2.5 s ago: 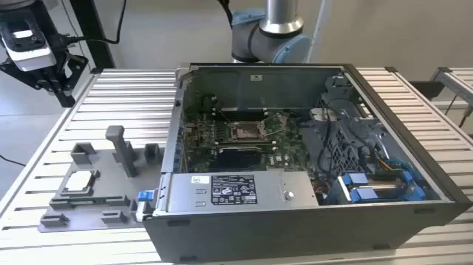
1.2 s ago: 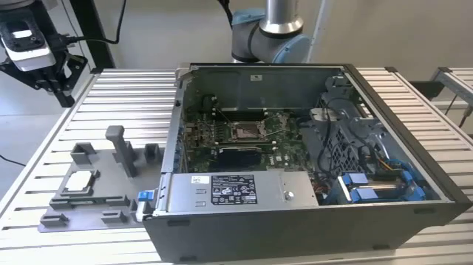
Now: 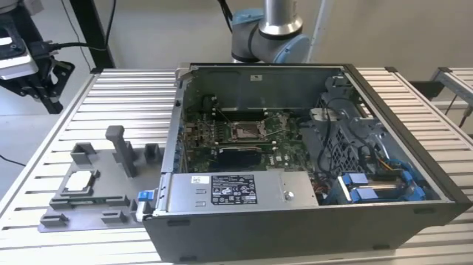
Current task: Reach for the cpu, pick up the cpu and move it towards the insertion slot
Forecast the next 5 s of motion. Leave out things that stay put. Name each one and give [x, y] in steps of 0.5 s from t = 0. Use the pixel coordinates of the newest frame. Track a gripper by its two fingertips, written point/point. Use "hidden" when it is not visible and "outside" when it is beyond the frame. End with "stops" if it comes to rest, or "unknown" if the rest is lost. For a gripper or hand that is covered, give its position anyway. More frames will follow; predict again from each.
gripper: [55, 108]/[55, 108] [53, 112]/[53, 112] [50, 114]/[50, 114] [50, 116]/[50, 116] [50, 116]/[50, 116] [50, 116]/[50, 116] [73, 110]/[19, 111] [73, 110]/[19, 111] [73, 110]/[19, 111] [73, 110]/[19, 111] [75, 114]/[23, 115]

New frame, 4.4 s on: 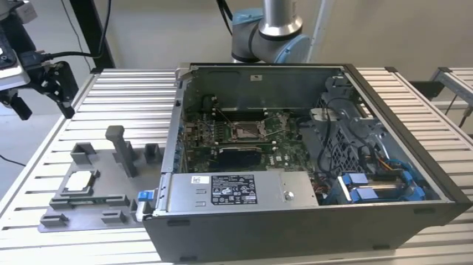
gripper: [73, 110]/[19, 111] [75, 113]/[22, 114] [78, 118]/[26, 118] [80, 122]/[28, 123] [81, 128]/[30, 128] [82, 133]/[31, 134] [83, 137]/[33, 138] [84, 141]/[35, 142] [86, 144]/[37, 145] [87, 148]/[40, 148] [88, 152]/[41, 152]

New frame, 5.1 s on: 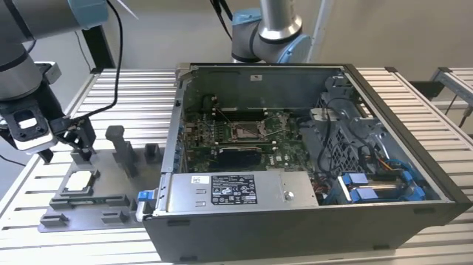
gripper: [89, 153]/[41, 153] [90, 157]/[43, 158] [90, 160]/[44, 160] [91, 160]/[44, 161] [92, 162]/[46, 163] [92, 162]/[46, 163] [92, 163]/[46, 164] [92, 166]/[47, 167] [92, 168]/[47, 169] [92, 170]/[47, 171] [93, 172]/[49, 173]

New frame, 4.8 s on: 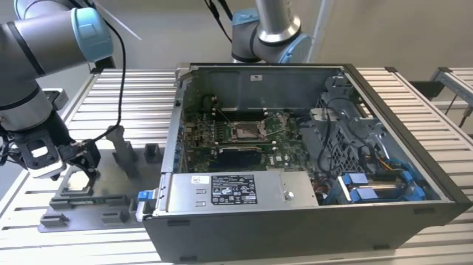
gripper: [92, 171]/[48, 172] [93, 173]/[49, 174] [93, 174]/[50, 175] [94, 174]/[50, 175] [94, 174]/[51, 175] [95, 174]/[52, 175] [95, 174]/[52, 175] [76, 177]/[76, 177] stops

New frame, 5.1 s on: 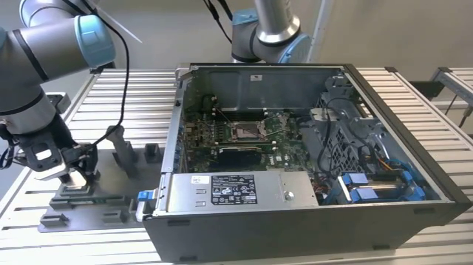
silver square CPU: [78, 179] [73, 174] [68, 168] [63, 163] [58, 158] [55, 154] [50, 148] [46, 142] [41, 136] [37, 130] [34, 127]
gripper: [75, 176]/[75, 176] [72, 172]/[72, 172] [68, 166]/[68, 166] [64, 160]/[64, 160] [61, 155]/[61, 155] [57, 150]/[57, 150] [53, 144]/[53, 144] [48, 138]/[48, 138] [45, 132]/[45, 132] [42, 127]/[42, 127] [39, 123]/[39, 123]

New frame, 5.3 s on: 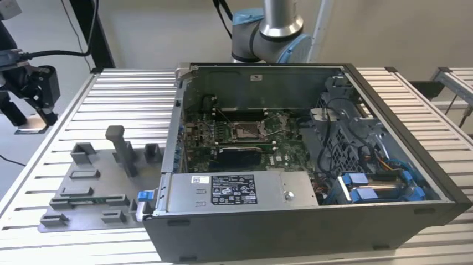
silver square CPU: [33, 124] [30, 121] [27, 118] [24, 114] [20, 109] [18, 107] [22, 105] [34, 104] [46, 103] [61, 103] [71, 102]
gripper: [37, 121]/[37, 121] [35, 118]/[35, 118] [33, 115]/[33, 115] [30, 111]/[30, 111] [27, 106]/[27, 106] [24, 102]/[24, 102] [27, 102]/[27, 102] [41, 102]/[41, 102] [53, 102]/[53, 102] [68, 102]/[68, 102] [83, 102]/[83, 102]

